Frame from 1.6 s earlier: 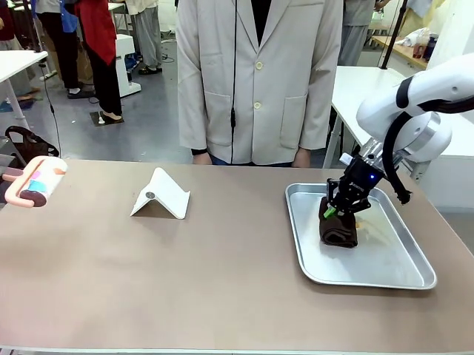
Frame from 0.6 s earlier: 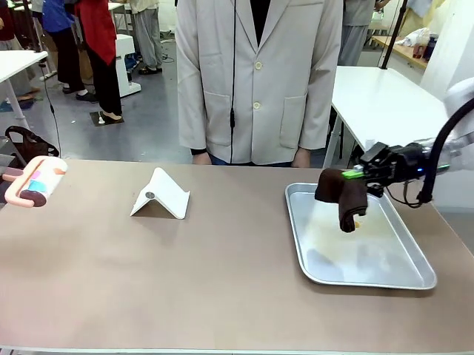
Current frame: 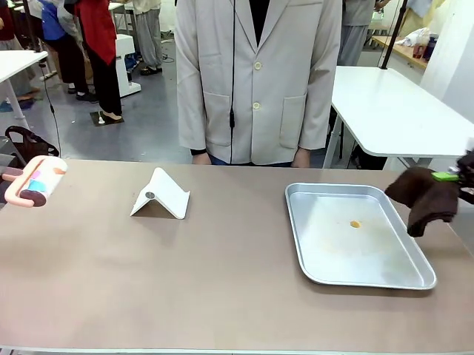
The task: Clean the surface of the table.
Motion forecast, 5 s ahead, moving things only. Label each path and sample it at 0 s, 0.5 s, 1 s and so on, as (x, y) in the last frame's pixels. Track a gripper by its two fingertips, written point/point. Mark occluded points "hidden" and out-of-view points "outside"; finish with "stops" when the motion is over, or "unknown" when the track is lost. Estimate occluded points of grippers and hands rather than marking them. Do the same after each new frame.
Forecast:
dark brown cloth: (424, 198) (433, 213) (437, 222) (416, 209) (388, 209) (384, 217) (368, 225) (365, 226) (351, 229) (338, 233) (345, 229)
robot's right gripper: (431, 182)/(431, 178) (453, 213)/(455, 209) (449, 214)/(451, 210) (426, 202)/(427, 198) (393, 195)/(391, 192) (388, 204)/(385, 202) (367, 217)/(364, 215) (360, 221)/(357, 219) (344, 224)/(341, 222) (326, 228)/(324, 227) (338, 225)/(335, 223)

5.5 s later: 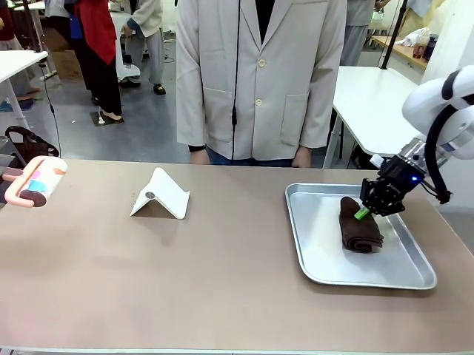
dark brown cloth: (360, 226) (363, 223) (387, 217) (417, 211) (447, 204) (452, 204) (451, 207) (451, 207) (451, 207) (404, 190) (325, 163)
pink lint roller with black handle: (27, 181) (27, 181) (27, 181) (27, 181) (27, 181) (27, 181) (27, 181) (27, 181) (25, 178) (53, 151) (101, 112)
robot's left gripper: outside outside outside outside outside outside outside outside outside outside (74, 99)/(69, 106)
robot's right gripper: (360, 221)/(358, 219) (364, 215)/(362, 212) (376, 182)/(376, 178) (413, 163)/(416, 159) (470, 188)/(473, 184) (472, 196)/outside (472, 197)/outside (472, 197)/outside (472, 197)/outside (441, 177)/(444, 173) (333, 149)/(334, 145)

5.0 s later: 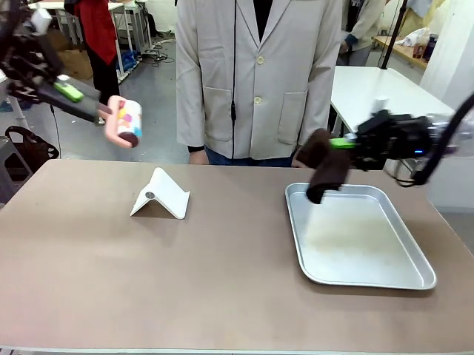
dark brown cloth: (325, 163) (260, 194) (261, 202) (253, 201) (248, 204) (246, 203) (245, 205) (244, 206) stops
pink lint roller with black handle: (101, 112) (160, 152) (167, 166) (167, 165) (174, 175) (173, 177) (171, 181) (171, 184) (172, 185) (170, 185) (167, 185)
robot's left gripper: (74, 99)/(69, 106) (147, 142)/(141, 147) (155, 156)/(148, 160) (156, 154)/(149, 158) (167, 163)/(160, 165) (167, 164)/(160, 166) (164, 170)/(157, 172) (166, 172)/(159, 174) (167, 173)/(160, 176) (171, 170)/(152, 177) (168, 171)/(145, 178)
robot's right gripper: (333, 149)/(334, 145) (262, 179)/(262, 176) (263, 188)/(262, 184) (257, 187)/(257, 184) (249, 191)/(248, 188) (247, 189)/(246, 186) (247, 191)/(246, 188) (247, 194)/(246, 191) (246, 194)/(245, 191) (247, 197)/(243, 186) (251, 200)/(245, 181)

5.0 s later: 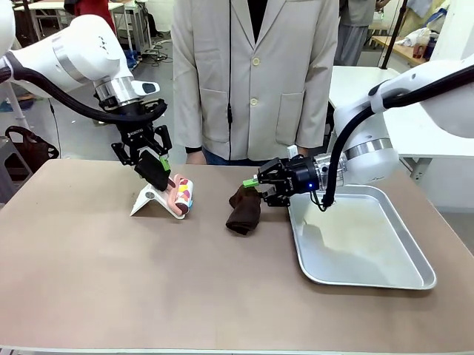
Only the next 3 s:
dark brown cloth: (244, 210) (254, 212) (261, 216) stops
robot's left gripper: (168, 171)/(145, 178) (158, 161)/(127, 172) (142, 151)/(109, 164) (126, 151)/(96, 169) (87, 183)/(64, 205) (75, 149)/(70, 184) (73, 142)/(71, 178)
robot's right gripper: (251, 200)/(245, 181) (265, 204)/(253, 180) (289, 206)/(262, 191) (301, 195)/(274, 176) (347, 214)/(334, 182) (380, 217)/(390, 176) (380, 215)/(394, 174)

